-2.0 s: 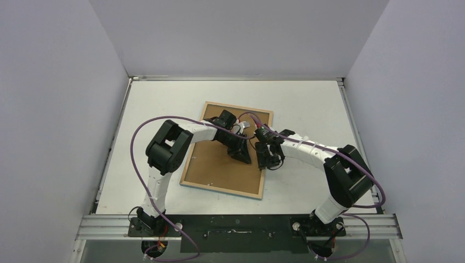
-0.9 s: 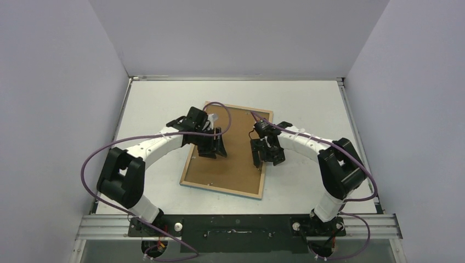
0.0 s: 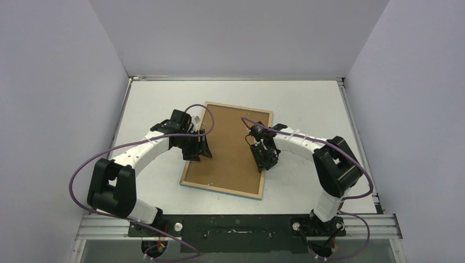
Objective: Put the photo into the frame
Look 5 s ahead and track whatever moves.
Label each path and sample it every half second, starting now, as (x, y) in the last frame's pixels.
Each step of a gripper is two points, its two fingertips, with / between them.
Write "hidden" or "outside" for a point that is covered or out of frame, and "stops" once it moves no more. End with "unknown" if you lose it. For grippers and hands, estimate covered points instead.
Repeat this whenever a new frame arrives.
robot's left gripper: (201, 159)/(211, 156) (200, 159)/(211, 156) (196, 158)/(208, 155) (194, 161)/(206, 157) (188, 165)/(201, 160) (193, 170)/(205, 164) (186, 165)/(196, 159) (185, 156)/(188, 153) stops
robot's right gripper: (260, 171)/(266, 169) (259, 171)/(266, 169) (260, 151)/(272, 151) (266, 147)/(270, 148) (276, 157)/(279, 159) (262, 162)/(268, 168) (244, 138)/(256, 143) (201, 142)/(205, 143) (195, 152)/(199, 152) (197, 156)/(199, 155) (195, 158)/(197, 157)

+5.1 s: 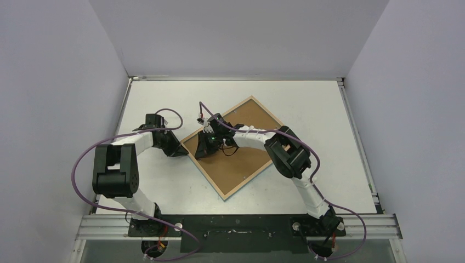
blue wooden picture frame with photo: (238, 144) (239, 145) (242, 145) (244, 139) (247, 136) stops
robot's left gripper: (187, 153)/(188, 152) (188, 153)/(189, 152) (191, 151)/(193, 150) (193, 138)/(195, 137) (195, 133)/(197, 131) (195, 133)/(197, 131) (195, 133)/(197, 131) (196, 133)/(197, 131) (196, 133)/(197, 131) (195, 132)/(197, 130) (189, 128)/(196, 123)
robot's right gripper: (196, 158)/(197, 157) (196, 158)/(197, 158) (199, 157)/(200, 156) (200, 142)/(203, 142) (200, 134)/(204, 135) (200, 135)/(203, 136) (202, 138)/(204, 138) (201, 139)/(204, 139) (200, 139)/(203, 139) (200, 134)/(206, 134) (258, 88)/(270, 94)

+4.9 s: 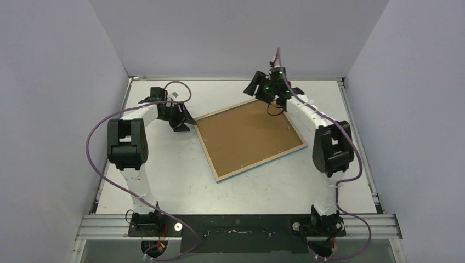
blue wooden picture frame with photo: (247, 135) (247, 135) (247, 135) (237, 138) (229, 140) stops
robot's left gripper: (190, 129)/(197, 124) (186, 126)/(194, 120) (194, 127)/(203, 122) (210, 125)/(218, 121) (221, 130)/(229, 127) (237, 138)/(243, 136) (243, 142)/(247, 141) stops
robot's right gripper: (244, 92)/(255, 97) (298, 107)/(313, 115) (290, 124)/(306, 132) (277, 135)/(291, 141) (263, 146)/(278, 151) (266, 139)/(282, 141) (269, 142)/(285, 143) stops

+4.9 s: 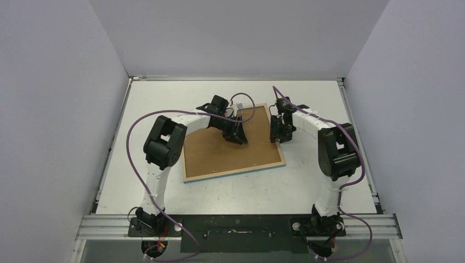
blue wooden picture frame with photo: (229, 140) (229, 140) (229, 140) (229, 141) (229, 146) (232, 156) (233, 161) (232, 156) (233, 148) (241, 150) (243, 151)
robot's left gripper: (242, 143)/(247, 142) (215, 116)/(226, 113) (196, 97)/(212, 97) (202, 111)/(213, 110) (201, 119)/(210, 118) (197, 137)/(207, 133) (197, 139)/(207, 135) (196, 139)/(206, 134) (193, 143)/(203, 139) (203, 160)/(212, 157) (193, 143)/(207, 141)
robot's right gripper: (272, 141)/(281, 142) (271, 137)/(286, 140) (255, 162)/(268, 162) (249, 168)/(261, 167) (259, 159)/(272, 159) (273, 144)/(289, 148) (280, 164)/(298, 174) (271, 156)/(287, 169) (265, 122)/(280, 130) (264, 116)/(279, 122) (269, 114)/(286, 119)

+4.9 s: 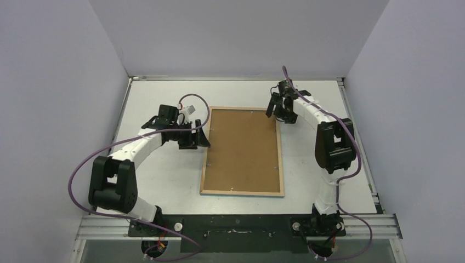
blue wooden picture frame with photo: (243, 151) (243, 151) (243, 151) (243, 151) (243, 151) (244, 149) (245, 143) (244, 136) (240, 132) (227, 122) (227, 113)
robot's left gripper: (198, 147)/(210, 145) (164, 139)/(185, 134) (157, 157)/(177, 147) (170, 169)/(185, 157) (174, 167)/(187, 155) (180, 167)/(192, 155) (189, 154)/(199, 145) (209, 150)/(212, 146) (208, 142)/(210, 140) (195, 120)/(198, 120) (196, 108)/(200, 109)
robot's right gripper: (269, 117)/(285, 122) (235, 118)/(253, 120) (200, 142)/(213, 142) (199, 146)/(210, 145) (202, 150)/(209, 150) (205, 150)/(209, 149) (208, 129)/(212, 130) (207, 124)/(211, 125) (202, 115)/(214, 119) (220, 84)/(239, 90) (224, 91)/(242, 99)

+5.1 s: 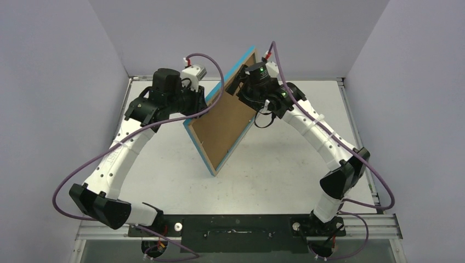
blue wooden picture frame with photo: (228, 111) (237, 110) (241, 112) (242, 114) (243, 117) (242, 122) (245, 125) (237, 132) (237, 134) (238, 136) (238, 137)
robot's left gripper: (204, 107)/(208, 109) (214, 109)/(219, 112) (223, 113)/(227, 117) (224, 116)/(228, 120) (226, 121)/(229, 125) (227, 124)/(239, 142) (229, 124)/(242, 143) (201, 124)/(218, 133) (189, 134)/(206, 136) (189, 136)/(206, 136) (189, 131)/(206, 130)
robot's right gripper: (228, 89)/(244, 100) (248, 76)/(263, 92) (246, 86)/(258, 98) (247, 91)/(261, 104) (249, 95)/(261, 106) (256, 107)/(261, 112) (266, 114)/(270, 118) (263, 125)/(267, 128) (265, 127)/(269, 130) (265, 129)/(273, 133) (270, 126)/(281, 131)

